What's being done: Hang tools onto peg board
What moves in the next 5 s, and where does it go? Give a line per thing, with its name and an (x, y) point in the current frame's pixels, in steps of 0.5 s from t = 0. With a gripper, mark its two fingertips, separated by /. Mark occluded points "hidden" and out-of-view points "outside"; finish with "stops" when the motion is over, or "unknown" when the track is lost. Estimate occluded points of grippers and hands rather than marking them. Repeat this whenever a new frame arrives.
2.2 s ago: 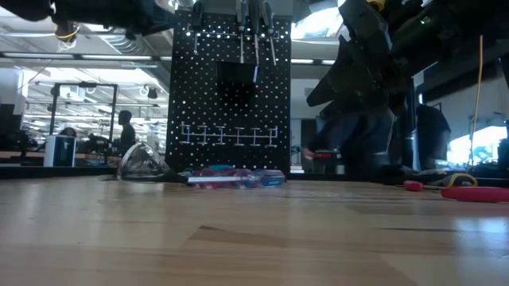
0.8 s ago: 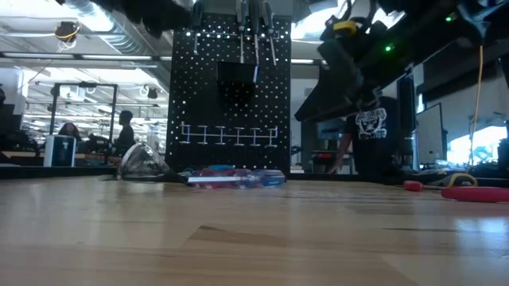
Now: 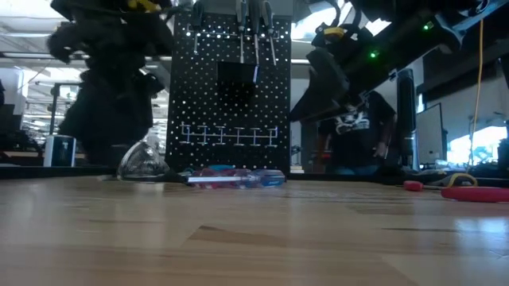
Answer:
clear safety glasses: (146, 164) (144, 165) (137, 167) (128, 160) (121, 146) (114, 132) (86, 149) (83, 165) stops
teal and black screwdriver: (177, 173) (177, 174) (176, 174) (173, 173) (164, 173) (156, 173) stops
robot's left gripper: (149, 124)/(138, 121) (161, 130)/(143, 128) (145, 167)/(127, 165) (134, 163)/(132, 162) (138, 122)/(137, 122) (126, 109)/(125, 109) (102, 154)/(102, 154) (102, 155)/(103, 155) (137, 125)/(140, 121) (140, 168)/(143, 167) (142, 179)/(145, 177)

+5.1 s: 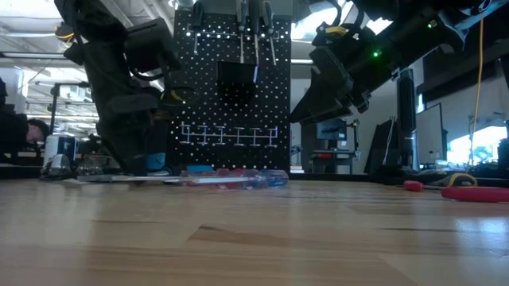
teal and black screwdriver: (154, 173) (163, 173) (171, 131) (178, 79) (180, 31) (173, 8) (163, 2) (162, 2) (163, 2) (177, 15) (177, 24)
robot's left gripper: (142, 179)/(145, 177) (144, 178)/(144, 178) (149, 172)/(149, 172) (159, 104)/(159, 104) (166, 37)/(166, 37) outside outside outside outside outside outside
robot's right gripper: (291, 120)/(301, 123) (291, 120)/(301, 123) (291, 120)/(302, 123) (291, 120)/(301, 124) (289, 119)/(299, 123) outside/(262, 21) outside outside outside outside outside

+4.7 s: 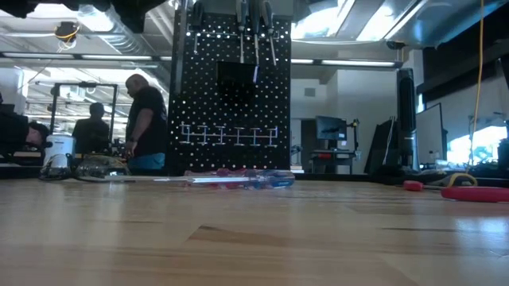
teal and black screwdriver: (182, 24) (174, 24) (176, 23) (172, 13) (181, 28) (190, 48) (186, 64) (190, 89) (190, 105) (182, 114) (182, 118)
robot's left gripper: outside outside outside outside (184, 22)/(189, 20) (193, 44)/(198, 44) (188, 58)/(193, 57) (193, 85)/(198, 84) (192, 100)/(197, 100) (182, 108)/(187, 107) (180, 110)/(189, 109)
robot's right gripper: outside outside outside outside (304, 18)/(317, 22) (319, 87)/(335, 88) (314, 81)/(330, 84) stops

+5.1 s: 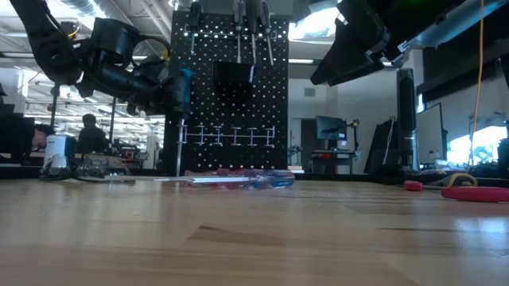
red and clear flathead screwdriver: (185, 176) (185, 176) (185, 176) (185, 176) (185, 176) (185, 176) (185, 176) (185, 166) (198, 111) (207, 54) (203, 37)
red and clear screwdriver: (216, 180) (216, 180) (216, 180) (216, 180) (219, 180) (227, 180) (234, 180) (240, 180) stops
blue and clear screwdriver: (245, 180) (245, 180) (245, 180) (245, 180) (247, 180) (251, 180) (255, 180) (265, 181) (271, 182) stops
robot's left gripper: (180, 110)/(189, 108) (168, 99)/(178, 98) (170, 88)/(174, 82) (167, 123)/(167, 119) (162, 166)/(158, 165) (164, 185)/(161, 187) (162, 187)/(161, 188) (164, 181)/(164, 181) (183, 122)/(183, 122) (186, 59)/(186, 59) (187, 59)/(186, 59)
robot's right gripper: (314, 81)/(330, 84) (314, 81)/(330, 84) (312, 80)/(327, 82) (311, 79)/(325, 81) (312, 80)/(325, 83) (312, 82)/(325, 84) (312, 82)/(326, 84) (314, 84)/(327, 85) (312, 107)/(325, 104) (274, 73)/(280, 76) (249, 20)/(250, 22)

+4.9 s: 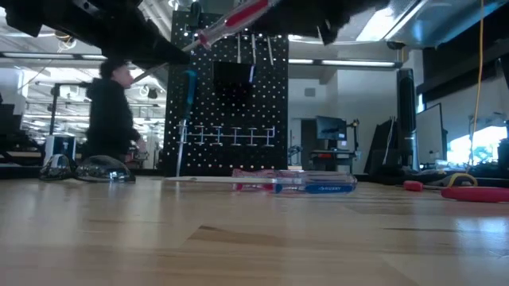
red and clear flathead screwdriver: (207, 37) (190, 37) (187, 29) (188, 31) (187, 31) (178, 31) (180, 20) (182, 14) (184, 10) (185, 6) (186, 5)
robot's left gripper: (187, 59)/(186, 59) (188, 59)/(187, 58) (192, 45)/(191, 44) (188, 38)/(187, 38) (191, 53)/(191, 53) (192, 50)/(191, 50) (191, 38)/(190, 38) (194, 27)/(193, 27) (196, 18)/(195, 17) (197, 10)/(196, 9) (197, 13)/(196, 11)
robot's right gripper: (255, 31)/(256, 32) outside outside (232, 7)/(232, 9) outside outside outside (226, 30)/(229, 35) (204, 35)/(214, 55) (184, 39)/(192, 51) (189, 51)/(190, 52)

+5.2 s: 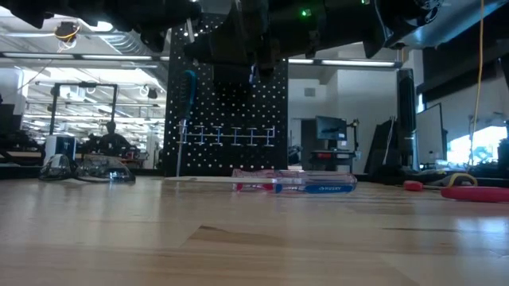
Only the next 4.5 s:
red and clear flathead screwdriver: (186, 5) (185, 5) (185, 5) (185, 5) (185, 5) (185, 5) (179, 9) (175, 11) (189, 37) (195, 60)
robot's left gripper: (197, 13)/(196, 12) (199, 20)/(195, 11) (176, 18)/(169, 7) outside outside outside outside (184, 0)/outside (197, 40)/(200, 39) (204, 67)/(209, 67)
robot's right gripper: (189, 51)/(190, 52) (189, 51)/(190, 52) (189, 51)/(189, 51) (189, 51)/(190, 51) (189, 51)/(190, 51) (189, 50)/(189, 50) (189, 49)/(192, 53) (247, 35)/(252, 45) (322, 87)/(326, 89) (326, 95)/(332, 96)

